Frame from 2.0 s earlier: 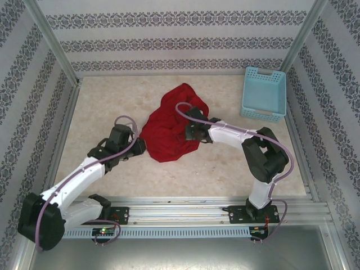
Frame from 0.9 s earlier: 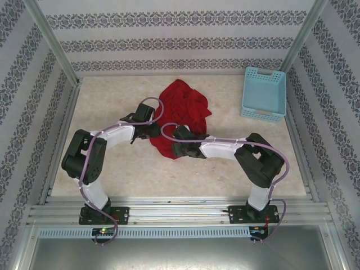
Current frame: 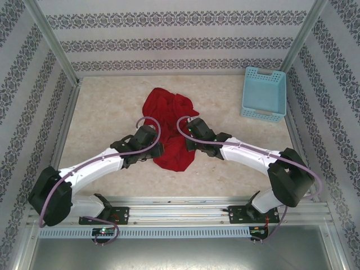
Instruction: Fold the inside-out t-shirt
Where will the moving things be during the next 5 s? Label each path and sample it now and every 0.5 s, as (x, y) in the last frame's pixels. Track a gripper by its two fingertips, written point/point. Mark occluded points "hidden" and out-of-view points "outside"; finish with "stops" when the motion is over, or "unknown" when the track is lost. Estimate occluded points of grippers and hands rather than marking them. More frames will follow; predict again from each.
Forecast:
robot's left gripper: (156, 149)/(161, 148) (151, 147)/(166, 149) (153, 152)/(166, 154) (164, 152)/(165, 152) (161, 152)/(161, 152) (158, 150)/(158, 150) (159, 154)/(159, 154) (160, 154)/(160, 154) (159, 154)/(159, 154) (158, 146)/(158, 146) (158, 148)/(164, 148)
robot's right gripper: (190, 139)/(190, 138) (194, 126)/(194, 126) (201, 130)/(208, 131) (180, 151)/(189, 149) (180, 150)/(184, 150) (191, 152)/(191, 152) (178, 153)/(184, 151) (172, 156)/(181, 154) (176, 148)/(177, 147) (185, 143)/(185, 142) (182, 141)/(184, 140)

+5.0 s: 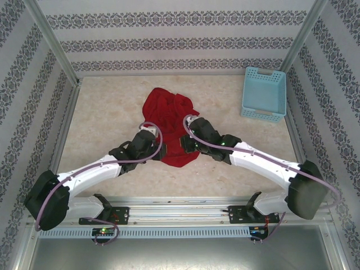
robot's left gripper: (158, 147)/(164, 148) (166, 147)/(177, 150) (172, 140)/(172, 140) (171, 142)/(171, 142) (163, 136)/(163, 136) (153, 138)/(163, 137) (158, 155)/(170, 158) (160, 156)/(160, 156) (161, 159)/(161, 159) (161, 159)/(161, 159) (153, 158)/(153, 158)
robot's right gripper: (182, 140)/(184, 140) (190, 149)/(200, 148) (187, 150)/(195, 149) (174, 152)/(183, 149) (177, 146)/(178, 146) (178, 154)/(179, 154) (177, 152)/(178, 152) (187, 151)/(187, 150) (186, 153)/(199, 150) (172, 150)/(184, 147) (191, 138)/(192, 138)

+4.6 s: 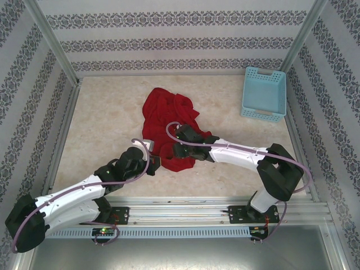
red t-shirt: (172, 130) (172, 130) (173, 130) (174, 132) (175, 133) (176, 134) (178, 135) (181, 137) (183, 137) (179, 133) (172, 136)
robot's left gripper: (160, 159)/(160, 159) (150, 157)/(150, 157) (157, 162)/(163, 163) (173, 161)/(182, 163) (174, 163)/(174, 163) (171, 164)/(171, 164) (172, 168)/(180, 174) (172, 115)/(189, 118) (182, 113)/(182, 113) (130, 88)/(130, 88) (120, 134)/(121, 134)
robot's right gripper: (176, 150)/(182, 148) (194, 138)/(195, 138) (194, 160)/(196, 159) (196, 160)/(206, 159) (199, 163)/(199, 163) (203, 161)/(203, 161) (217, 163)/(217, 164) (228, 166)/(228, 166) (235, 162)/(235, 162) (239, 153)/(239, 153) (220, 166)/(223, 166)

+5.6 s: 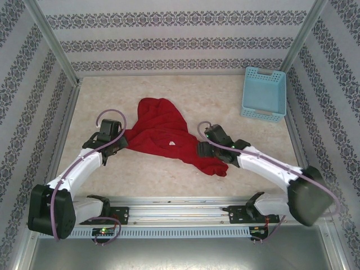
red t-shirt: (172, 138) (171, 137) (149, 110) (96, 98) (126, 137) (140, 136) (142, 137) (144, 137) (156, 133) (177, 128) (178, 129)
robot's left gripper: (120, 141)/(120, 141) (116, 137)/(116, 137) (78, 81)/(78, 81) (52, 63)/(52, 62) (146, 125)/(146, 125) (171, 140)/(179, 141) (116, 138)/(131, 132) (103, 165)/(116, 154) (114, 150)/(126, 141) (114, 136)/(128, 128) (115, 150)/(123, 145)
robot's right gripper: (201, 148)/(216, 147) (193, 142)/(193, 142) (188, 82)/(188, 82) (163, 44)/(163, 44) (180, 79)/(180, 79) (192, 82)/(200, 84) (184, 127)/(197, 128) (194, 148)/(195, 148) (223, 142)/(223, 142) (244, 137)/(244, 137) (247, 138)/(247, 139)

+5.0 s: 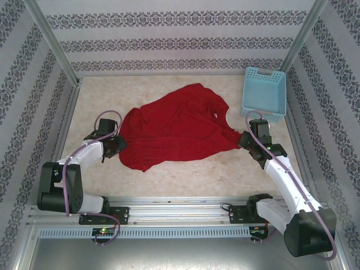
red t-shirt: (178, 129) (178, 125) (179, 122) (179, 130) (177, 139) (175, 141) (175, 141) (176, 140) (177, 139) stops
robot's left gripper: (115, 151)/(123, 146) (120, 158)/(127, 155) (119, 137)/(119, 137) (88, 109)/(88, 109) (105, 130)/(105, 130) (110, 135)/(110, 135) (111, 135)/(111, 135) (111, 135)/(111, 135) (107, 135)/(107, 135) stops
robot's right gripper: (247, 138)/(247, 139) (246, 139)/(246, 139) (247, 130)/(247, 131) (258, 112)/(258, 112) (232, 131)/(232, 131) (223, 126)/(233, 130) (216, 130)/(225, 131) (227, 125)/(227, 125) (236, 103)/(236, 103) (231, 119)/(232, 119) (224, 120)/(229, 122)

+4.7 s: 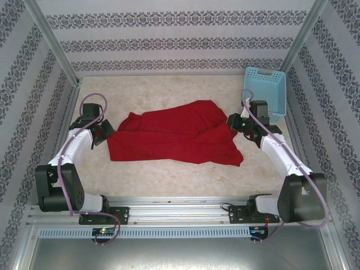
red t-shirt: (178, 137) (178, 137) (178, 137) (178, 137) (178, 137) (178, 135) (181, 126) (180, 117) (177, 128) (177, 73) (175, 68)
robot's left gripper: (107, 133)/(107, 133) (107, 133)/(107, 133) (107, 133)/(107, 133) (107, 133)/(107, 133) (107, 132)/(107, 132) (107, 133)/(107, 133) (89, 110)/(89, 110) (65, 100)/(66, 100) (89, 78)/(89, 78) (69, 28)/(69, 28) (83, 68)/(83, 68)
robot's right gripper: (228, 120)/(230, 120) (224, 121)/(232, 125) (230, 125)/(240, 130) (233, 124)/(234, 125) (232, 126)/(238, 129) (233, 127)/(233, 127) (259, 86)/(259, 86) (295, 82)/(295, 82) (271, 42)/(271, 42) outside (247, 39)/(248, 39)

